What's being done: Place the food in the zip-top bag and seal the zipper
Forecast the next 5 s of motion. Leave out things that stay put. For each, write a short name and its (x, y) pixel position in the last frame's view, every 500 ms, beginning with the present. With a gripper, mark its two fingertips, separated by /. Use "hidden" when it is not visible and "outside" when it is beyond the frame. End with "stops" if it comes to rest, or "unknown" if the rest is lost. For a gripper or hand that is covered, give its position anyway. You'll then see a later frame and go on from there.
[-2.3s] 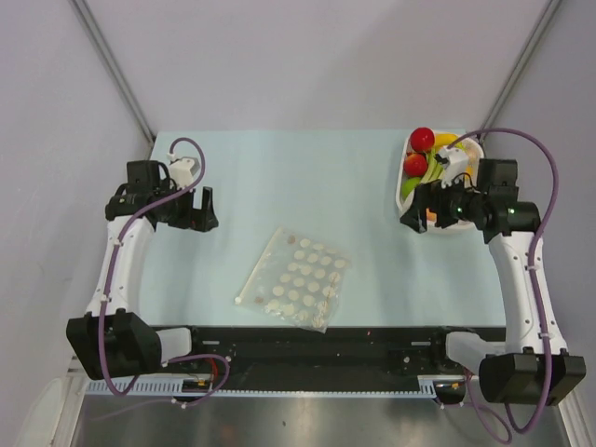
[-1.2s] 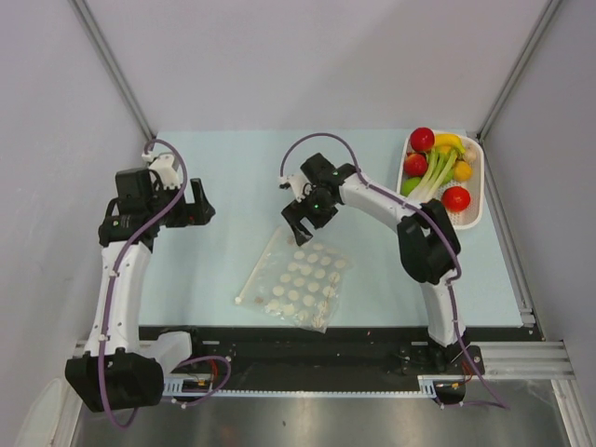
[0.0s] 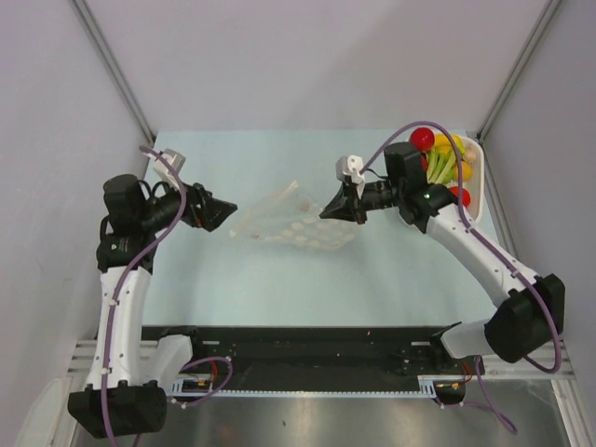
clear dotted zip-top bag: (293, 222) (292, 247) (292, 248) (290, 249) (288, 251) (283, 251) (268, 238) (287, 229) (291, 225) (296, 216) (301, 208)
robot's left gripper: (212, 194)/(236, 205) (235, 216)/(251, 243) (250, 231)/(261, 255) (251, 241)/(260, 261) (254, 236)/(261, 257) (263, 253)/(263, 254) (251, 243)/(251, 243) (271, 226)/(271, 226) (306, 211)/(306, 211) (310, 206)/(310, 206) (277, 198)/(277, 198)
robot's right gripper: (320, 214)/(320, 214) (324, 223)/(324, 223) (324, 223)/(324, 223) (323, 222)/(323, 222) (319, 224)/(319, 224) (312, 226)/(312, 226) (298, 212)/(303, 181) (315, 205)/(324, 194) (327, 206)/(339, 202) (313, 214)/(322, 213) (349, 200)/(349, 200)

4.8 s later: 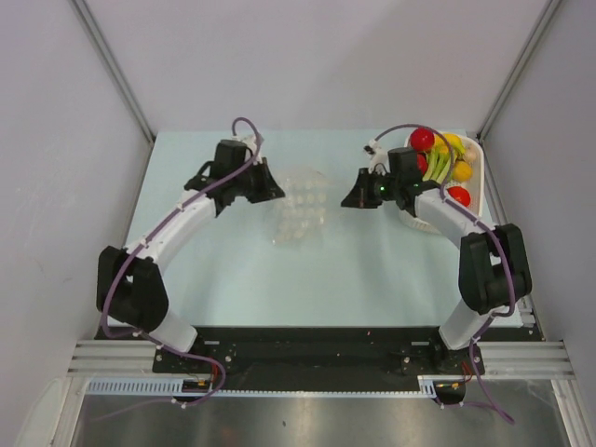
red pomegranate: (415, 165) (415, 165) (415, 165) (415, 165) (415, 165) (403, 170) (361, 185) (320, 200) (291, 212) stops
robot's left gripper: (284, 194)/(284, 194) (279, 204)/(279, 204) (291, 204)/(291, 204) (296, 205)/(296, 205) (299, 200)/(299, 200) (303, 199)/(303, 199) (312, 190)/(312, 190) stops
robot's right gripper: (342, 204)/(342, 204) (341, 199)/(345, 198) (369, 168)/(384, 167) (406, 156)/(431, 156) (403, 164)/(426, 163) (413, 161)/(422, 161) (371, 164)/(381, 161) (326, 195)/(339, 190) (412, 173)/(434, 175) (443, 195)/(472, 194) (439, 200)/(467, 196)

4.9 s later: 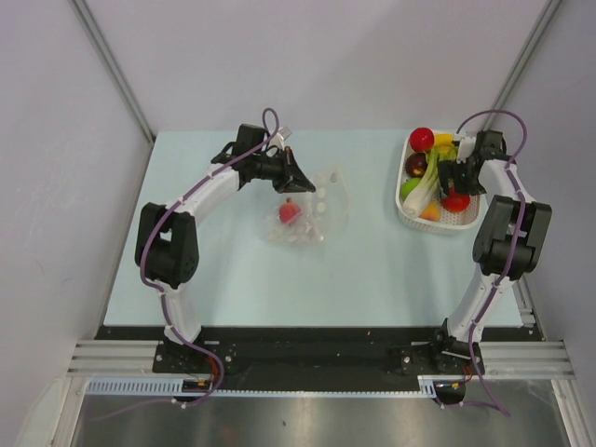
clear dotted zip-top bag: (308, 209) (308, 209) (308, 209) (309, 210) (315, 205) (326, 198) stops
red pomegranate: (290, 212) (290, 212) (290, 213) (292, 214) (302, 215) (312, 222) (317, 227) (317, 228) stops
red tomato: (456, 198) (452, 201) (439, 174) (342, 180) (331, 198) (316, 219) (320, 220) stops
red apple: (422, 140) (422, 140) (422, 140) hidden (422, 140) (422, 140) (422, 140) (420, 140) (418, 133) (330, 147) (334, 183)
robot's left gripper: (315, 189)/(315, 189) (314, 190)/(314, 190) (314, 190)/(314, 190) (317, 190)/(317, 190) (320, 181)/(320, 181) (322, 173)/(322, 173) (318, 177)/(318, 177) (317, 179)/(317, 179) stops
robot's right gripper: (441, 197)/(470, 194) (442, 201)/(464, 199) (432, 164)/(456, 161) (332, 184)/(347, 175) (326, 184)/(344, 174) (401, 121)/(427, 121) (406, 137)/(432, 137) (408, 143)/(433, 142) (413, 131)/(432, 130) (325, 157)/(337, 144) (327, 183)/(344, 167)

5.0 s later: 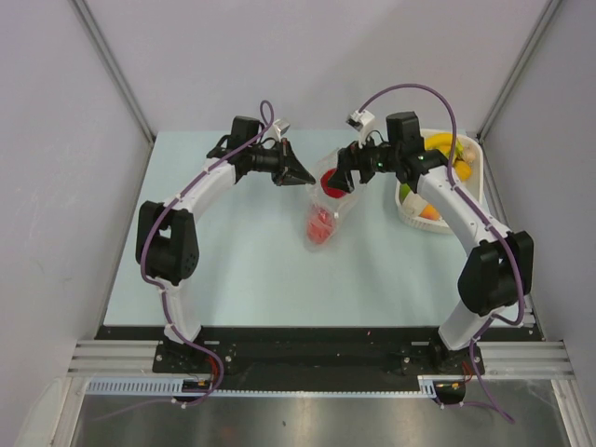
red apple: (334, 183) (330, 199) (330, 205) stops
orange peach: (429, 210) (429, 210) (429, 210) (429, 209) (436, 209) (442, 210) (451, 205) (397, 178) (327, 180) (327, 217) (327, 223)
robot's right gripper: (327, 183)/(344, 168) (413, 165)/(436, 163) (435, 208)/(456, 208) (419, 214)/(441, 212) (420, 215)/(441, 215) (425, 213)/(447, 213) (431, 211)/(448, 209) (415, 177)/(435, 169) (322, 187)/(334, 174) (347, 167)/(365, 157) (405, 157)/(416, 154)

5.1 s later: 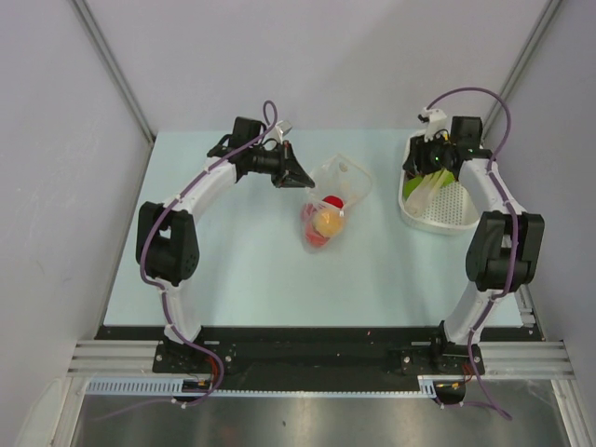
green apple: (415, 189) (424, 195) (435, 199) (437, 199) (437, 200) (438, 200) (439, 200) (440, 201) (433, 192) (389, 154) (331, 183)
white perforated basket: (443, 182) (451, 184) (460, 186) stops
celery stalk: (429, 183) (441, 189) (453, 195) (453, 195) (458, 195) (474, 195) (478, 195) stops
dark purple fruit: (417, 168) (422, 173) (429, 177) (429, 177) (430, 177) (431, 179) (431, 179) (431, 179) (431, 179) (432, 181) hidden
robot's right gripper: (404, 167)/(416, 163) (430, 200)/(441, 192) (433, 189)/(451, 180) (428, 204)/(452, 194) (442, 211)/(468, 207) (471, 204)/(493, 200) (449, 191)/(474, 187) (429, 197)/(453, 195) (432, 202)/(454, 200) (373, 151)/(392, 139) (326, 193)/(340, 177)

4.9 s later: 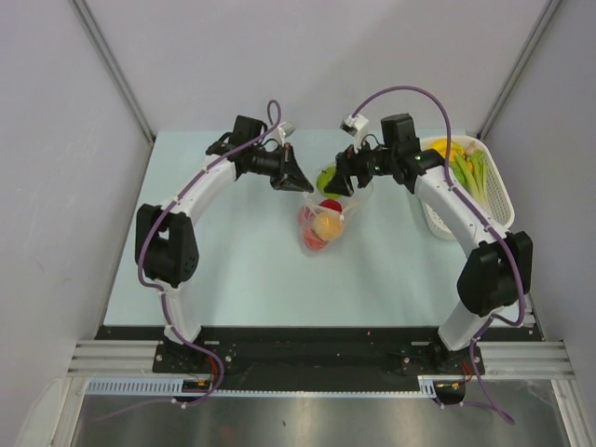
red pomegranate: (315, 238) (314, 238) (312, 238) (312, 238) (312, 238) (312, 238) (310, 239) (307, 239) (307, 239) (307, 239) (346, 242)
red tomato: (311, 218) (308, 219) (304, 219) (303, 220) (302, 220) (302, 220) (301, 220) (301, 221) (301, 223) (302, 224) (346, 224)
red apple: (330, 210) (327, 211) (324, 213) (322, 213) (322, 213) (321, 213) (320, 215) (319, 217) (319, 217) (319, 219) (345, 210)
green apple: (331, 182) (334, 187) (337, 193) (339, 196) (339, 196) (339, 196) (340, 197) (341, 198) (339, 201) (336, 201) (318, 200)
small green fruit: (454, 181) (454, 181) (454, 181) (454, 181) (453, 180) hidden hidden (321, 193) (304, 206) (302, 205) (313, 221)
robot's left gripper: (313, 189)/(313, 189) (312, 188)/(312, 188) (312, 187)/(312, 187) (309, 186)/(309, 186) (306, 188)/(306, 188) (305, 188)/(305, 188) (305, 189)/(305, 189) (305, 189)/(305, 189) (305, 189)/(305, 189) (302, 193)/(302, 193) (300, 203)/(300, 203)
robot's right gripper: (326, 188)/(339, 174) (357, 177)/(377, 163) (433, 176)/(452, 174) (446, 182)/(462, 181) (439, 182)/(464, 182) (440, 184)/(459, 185) (351, 160)/(365, 151) (320, 202)/(335, 187) (366, 178)/(385, 172) (357, 195)/(357, 195) (331, 179)/(331, 179)

